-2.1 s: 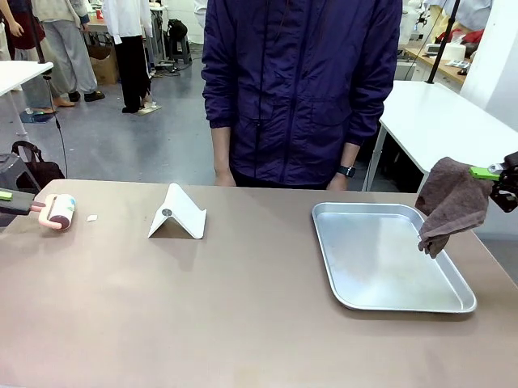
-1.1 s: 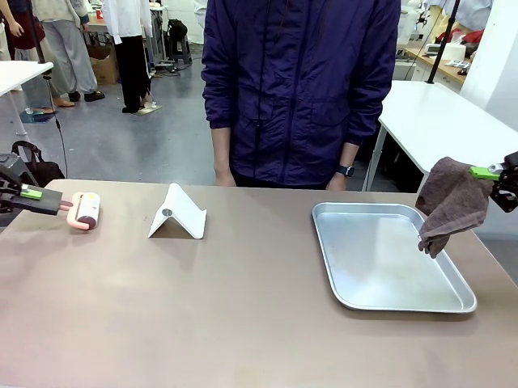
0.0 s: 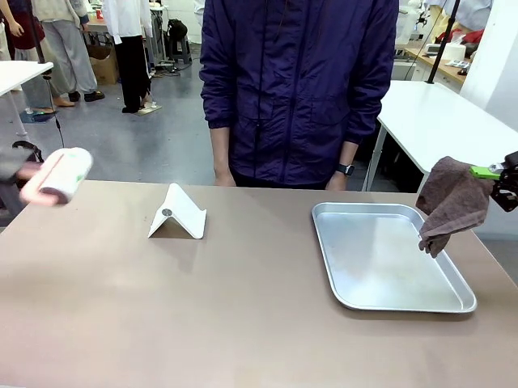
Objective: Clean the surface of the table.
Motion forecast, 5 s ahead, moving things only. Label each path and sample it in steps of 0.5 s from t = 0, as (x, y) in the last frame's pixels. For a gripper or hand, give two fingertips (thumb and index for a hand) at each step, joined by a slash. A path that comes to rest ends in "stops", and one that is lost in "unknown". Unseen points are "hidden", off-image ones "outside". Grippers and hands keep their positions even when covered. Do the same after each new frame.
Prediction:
pink lint roller with black handle: (45, 173) (22, 198) (3, 219) (3, 220) (16, 214) (79, 186) (139, 168) (176, 190) (177, 190) (179, 191) (182, 194)
brown cloth: (452, 203) (452, 203) (452, 203) (452, 203) (438, 203) (368, 203) (309, 210) (295, 245) (294, 246) (293, 247) (290, 249)
hand on the right: (325, 205)/(329, 215) (325, 204)/(329, 215) (325, 204)/(329, 214) (325, 202)/(329, 213) (323, 199)/(327, 210) (322, 197)/(326, 207) (320, 194)/(324, 205) (318, 193)/(322, 204) (318, 195)/(322, 206) stops
robot's left gripper: outside outside outside outside outside (9, 156)/(13, 168) (122, 142)/(117, 152) (167, 166)/(159, 171) (171, 168)/(163, 172) (170, 169)/(162, 172) (177, 172)/(170, 175)
robot's right gripper: (470, 176)/(472, 173) (470, 176)/(472, 173) (470, 176)/(472, 173) (470, 176)/(472, 173) (467, 176)/(469, 174) (381, 162)/(381, 160) (302, 189)/(301, 188) (296, 223)/(295, 222) (296, 225)/(294, 224) (296, 225)/(294, 224) (283, 231)/(282, 230)

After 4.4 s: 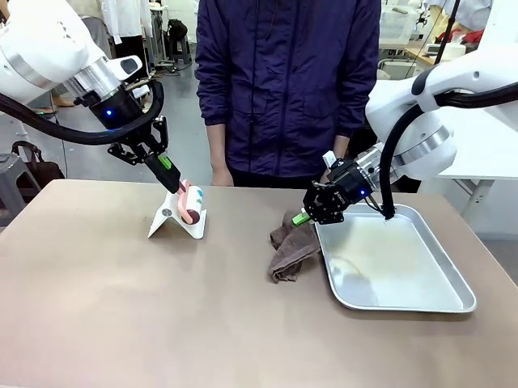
pink lint roller with black handle: (178, 191) (181, 193) (184, 195) (186, 197) (186, 198) (184, 199) (183, 201) stops
robot's left gripper: (170, 168)/(162, 172) (176, 171)/(168, 174) (179, 179)/(171, 182) (180, 176)/(172, 180) (180, 178)/(172, 181) (183, 183)/(174, 187) (188, 180)/(167, 188) (184, 165)/(151, 179) (171, 156)/(137, 171) (154, 137)/(131, 162) (68, 135)/(85, 173)
robot's right gripper: (296, 225)/(294, 224) (286, 229)/(285, 228) (283, 234)/(281, 233) (283, 235)/(282, 234) (283, 235)/(282, 234) (283, 236)/(282, 234) (294, 242)/(277, 228) (295, 242)/(276, 227) (302, 235)/(283, 215) (329, 219)/(324, 193) (366, 207)/(382, 175)

